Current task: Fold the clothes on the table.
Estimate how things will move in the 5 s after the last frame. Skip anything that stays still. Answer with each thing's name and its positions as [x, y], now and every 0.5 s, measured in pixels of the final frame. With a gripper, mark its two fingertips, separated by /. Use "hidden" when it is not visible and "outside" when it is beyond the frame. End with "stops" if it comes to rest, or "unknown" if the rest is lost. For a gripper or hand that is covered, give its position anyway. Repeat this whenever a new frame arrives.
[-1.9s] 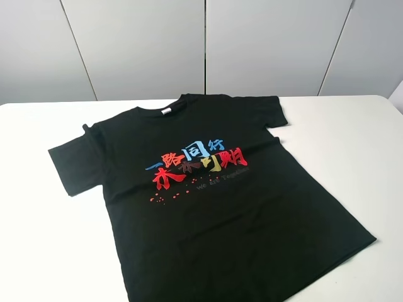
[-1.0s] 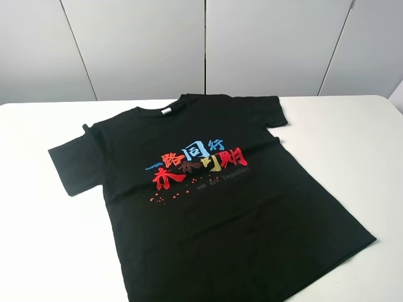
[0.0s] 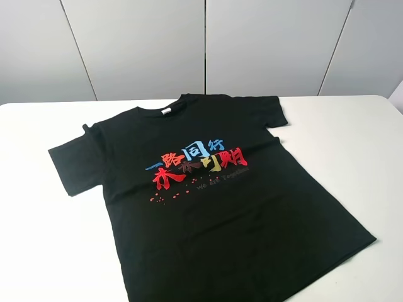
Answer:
left gripper: outside outside outside outside [40, 110]/[44, 104] [91, 154]/[95, 149] [113, 190]/[118, 185] [127, 203]/[133, 199] [131, 207]/[136, 200] [130, 211]/[134, 196] [130, 212]/[133, 192]
right gripper: outside outside outside [385, 68]/[386, 77] [333, 58]/[336, 66] [285, 79]/[290, 84] [270, 117]/[275, 120] [266, 136]/[271, 139] [266, 138]/[272, 143] [267, 134]/[275, 147] [266, 136]/[273, 153]

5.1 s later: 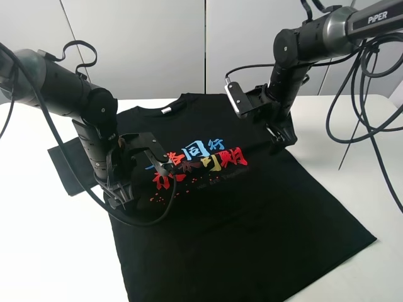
black printed T-shirt: [209, 198] [209, 198] [209, 197] [208, 197] [208, 197] [207, 196] [208, 178] [209, 150] [210, 121] [211, 93] [212, 65]
left gripper: [130, 212]/[133, 191] [130, 212]/[133, 191] [130, 212]/[133, 194] [130, 211]/[133, 197] [129, 210]/[133, 201] [129, 210]/[133, 204] [126, 189]/[131, 185] [123, 156]/[128, 153] [120, 124]/[125, 121] [117, 92]/[122, 89] [114, 59]/[118, 57]
right gripper: [266, 137]/[273, 154] [267, 142]/[274, 159] [269, 145]/[275, 160] [272, 148]/[277, 159] [274, 150]/[279, 158] [276, 153]/[281, 157] [282, 138]/[287, 141] [290, 115]/[294, 118] [297, 91]/[302, 94] [305, 68]/[309, 70] [312, 44]/[317, 46]

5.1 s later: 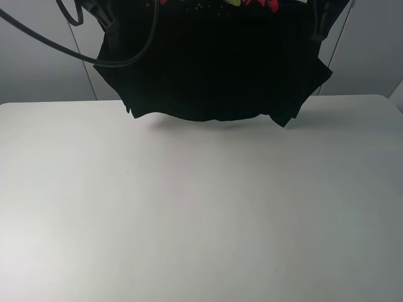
black printed T-shirt: [212, 58] [202, 122] [202, 168] [207, 184] [205, 182] [204, 182] [204, 182] [204, 182] [204, 182] [204, 182] [207, 177]
left gripper: [113, 52]/[118, 49] [98, 101]/[102, 99] [82, 155]/[87, 152] [85, 162]/[91, 158] [101, 157]/[107, 152] [122, 181]/[126, 168] [144, 215]/[145, 191] [142, 222]/[145, 200] [141, 229]/[144, 209] [139, 218]/[144, 211] [135, 198]/[140, 195]
right gripper: [314, 38]/[319, 40] [304, 122]/[310, 124] [311, 180]/[317, 182] [316, 173]/[322, 175] [307, 154]/[321, 169] [304, 148]/[323, 169] [304, 148]/[323, 169] [303, 147]/[320, 168] [301, 146]/[318, 167] [301, 146]/[317, 167] [306, 150]/[316, 163]

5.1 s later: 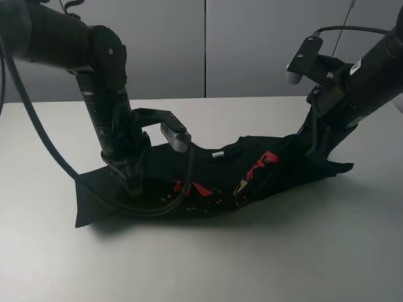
black printed T-shirt: [207, 176] [212, 163] [209, 156] [208, 153] [210, 155] [213, 157] stops
left gripper: [134, 195]/[140, 192] [140, 158]/[145, 154] [139, 136]/[144, 131] [128, 127]/[140, 124] [113, 125]/[137, 126] [99, 124]/[135, 129] [95, 140]/[130, 140] [98, 154]/[129, 152] [100, 159]/[130, 158] stops
right gripper: [307, 151]/[315, 162] [299, 127]/[306, 133] [286, 128]/[292, 134] [282, 130]/[298, 132] [286, 127]/[317, 123] [290, 125]/[336, 115] [292, 123]/[336, 116] [296, 139]/[336, 141] [292, 135]/[332, 138] [289, 150]/[326, 151] [283, 159]/[317, 159]

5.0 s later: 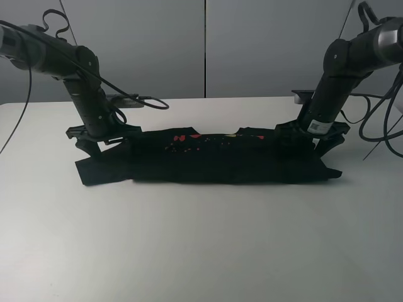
black printed T-shirt: [213, 157] [213, 157] [211, 157] [209, 157] [206, 153] [189, 147] [165, 151] [154, 157] [150, 159] [145, 161] [143, 160]
right gripper: [283, 159]/[317, 159] [283, 159]/[313, 158] [286, 157]/[304, 157] [288, 155]/[296, 155] [277, 137]/[283, 139] [234, 109]/[238, 112] [181, 111]/[184, 116] [160, 127]/[163, 132] [150, 133]/[153, 137] [141, 136]/[143, 141] [132, 128]/[137, 136]

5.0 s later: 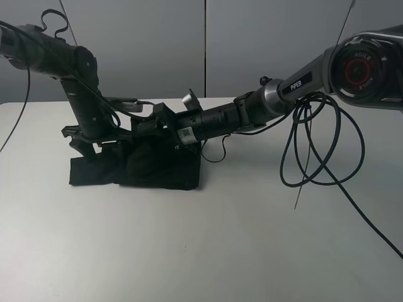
left gripper: [94, 160]/[125, 159] [80, 127]/[114, 130] [77, 87]/[111, 91] [77, 86]/[110, 91] [77, 86]/[110, 91] [78, 86]/[111, 90] [63, 72]/[97, 75] [47, 57]/[84, 60] [31, 42]/[70, 45] [16, 43]/[37, 46] [0, 44]/[5, 47]
right gripper: [132, 128]/[135, 135] [130, 129]/[151, 149] [116, 103]/[141, 124] [121, 135]/[155, 136] [122, 156]/[157, 153] [97, 154]/[132, 153] [105, 154]/[137, 150] [112, 155]/[143, 147] [120, 155]/[148, 144] [176, 111]/[208, 99] [231, 67]/[268, 55]

